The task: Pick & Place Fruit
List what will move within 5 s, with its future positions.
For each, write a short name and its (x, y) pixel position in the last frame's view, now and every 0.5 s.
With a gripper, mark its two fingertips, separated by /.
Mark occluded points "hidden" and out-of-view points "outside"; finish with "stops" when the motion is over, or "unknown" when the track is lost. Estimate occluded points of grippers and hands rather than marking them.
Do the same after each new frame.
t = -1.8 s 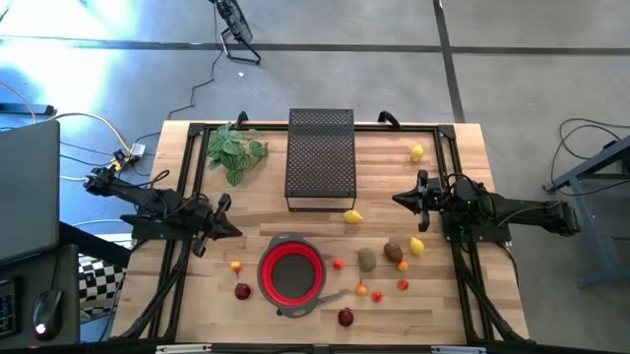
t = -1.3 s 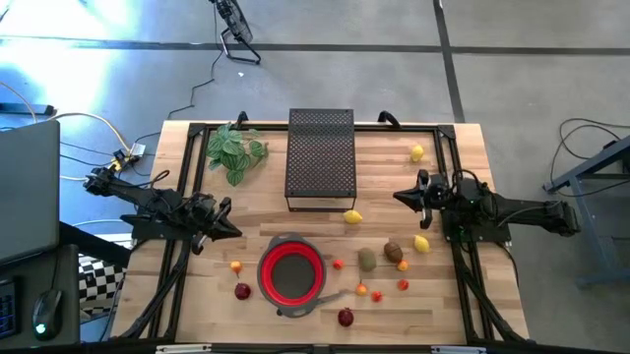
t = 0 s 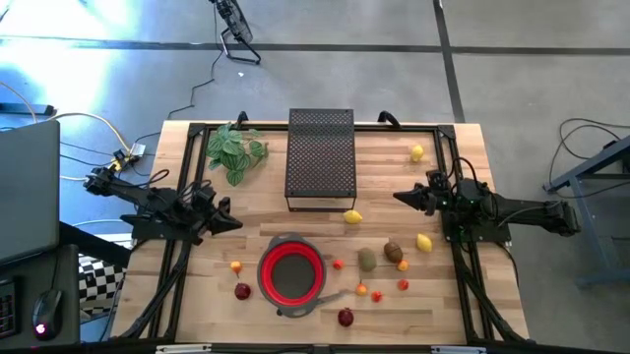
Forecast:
robot's left gripper: (242, 229)/(242, 229) (243, 228)/(243, 228) (245, 221)/(245, 221) (239, 207)/(239, 207) (238, 199)/(238, 199) (249, 192)/(249, 192) (255, 182)/(255, 182) (254, 183)/(254, 183) (255, 192)/(255, 192) (259, 197)/(259, 197) (263, 214)/(263, 214)
robot's right gripper: (392, 195)/(392, 195) (392, 195)/(392, 195) (392, 195)/(392, 195) (396, 186)/(396, 186) (405, 173)/(405, 173) (387, 165)/(387, 165) (376, 158)/(376, 158) (367, 175)/(367, 175) (361, 186)/(361, 186) stops

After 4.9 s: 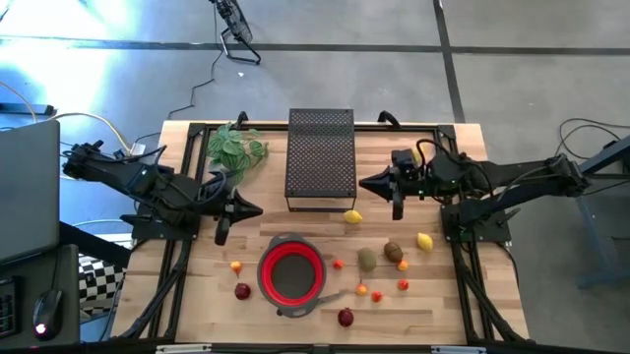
robot's left gripper: (263, 212)/(263, 212) (267, 222)/(267, 222) (261, 231)/(261, 231) (259, 246)/(259, 246) (255, 264)/(255, 264) (255, 263)/(257, 265) (244, 256)/(255, 265) (254, 264)/(265, 273) (261, 269)/(272, 277) (265, 273)/(271, 276) (269, 274)/(269, 275)
robot's right gripper: (358, 183)/(358, 183) (358, 183)/(358, 183) (358, 183)/(358, 183) (358, 183)/(358, 183) (358, 183)/(358, 183) (358, 184)/(358, 184) (358, 184)/(358, 184) (356, 185)/(356, 185) (351, 189)/(351, 189) (347, 195)/(347, 195) (347, 195)/(347, 195)

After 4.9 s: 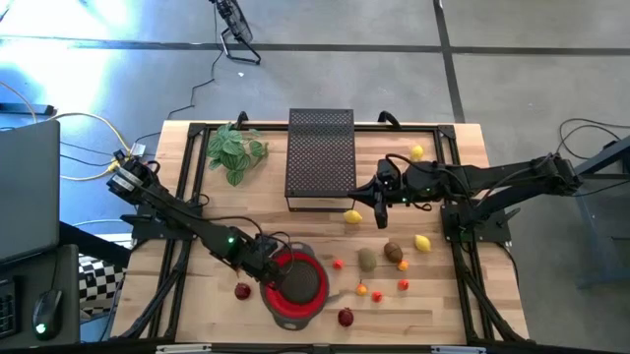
red and gray colander: (294, 285) (293, 283) (299, 262) (307, 226) (307, 186) (307, 164) (307, 153) stops
robot's left gripper: (269, 274)/(269, 275) (270, 269)/(271, 270) (279, 248)/(279, 248) (289, 219)/(289, 219) (284, 173)/(284, 173) (283, 156)/(283, 157) (281, 147)/(281, 147) stops
robot's right gripper: (347, 195)/(347, 195) (347, 197)/(347, 197) (349, 216)/(349, 216) (369, 218)/(369, 218) (367, 195)/(367, 195) (357, 185)/(357, 185) (354, 174)/(354, 174) (346, 173)/(353, 165) (334, 183)/(350, 165) (330, 169)/(343, 155) (335, 162)/(340, 156)

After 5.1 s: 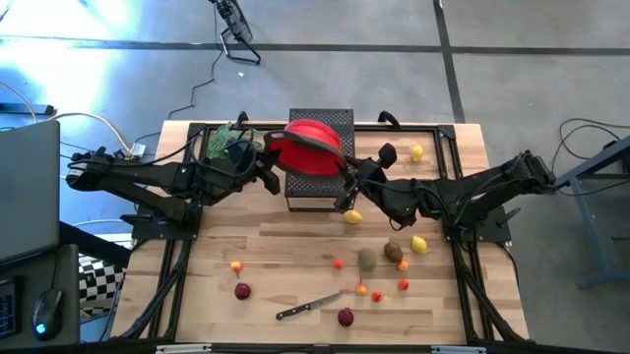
red and gray colander: (308, 149) (310, 149) (311, 148) (313, 148) (315, 148) (316, 151) (314, 152) (314, 143) (316, 133) (309, 139) (303, 146)
robot's left gripper: (281, 148)/(281, 148) (281, 148)/(282, 149) (283, 149)/(288, 154) (282, 147)/(290, 157) (265, 134)/(270, 146) (251, 138)/(253, 150) (249, 140)/(252, 148) (242, 134)/(242, 134) (228, 130)/(228, 130) stops
robot's right gripper: (336, 160)/(340, 156) (338, 157)/(340, 156) (342, 153)/(343, 152) (345, 144)/(345, 144) (349, 142)/(349, 142) (350, 142)/(350, 142) (344, 142)/(344, 142) (342, 137)/(342, 137) (344, 118)/(345, 118) (334, 115)/(334, 114) (330, 131)/(330, 131)

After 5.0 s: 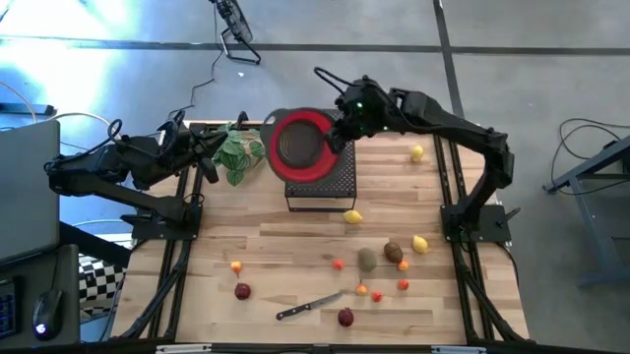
red and gray colander: (303, 146) (323, 145) (323, 157) (321, 161) (322, 160) (321, 159) (319, 157) (317, 154) stops
robot's right gripper: (330, 131)/(330, 131) (347, 132)/(347, 132) (342, 145)/(342, 145) (342, 148)/(342, 148) (343, 146)/(343, 146) (341, 144)/(341, 144) (340, 143)/(341, 143) (335, 134)/(339, 131) (339, 122)/(344, 119) (344, 115)/(348, 112) (359, 104)/(363, 100)

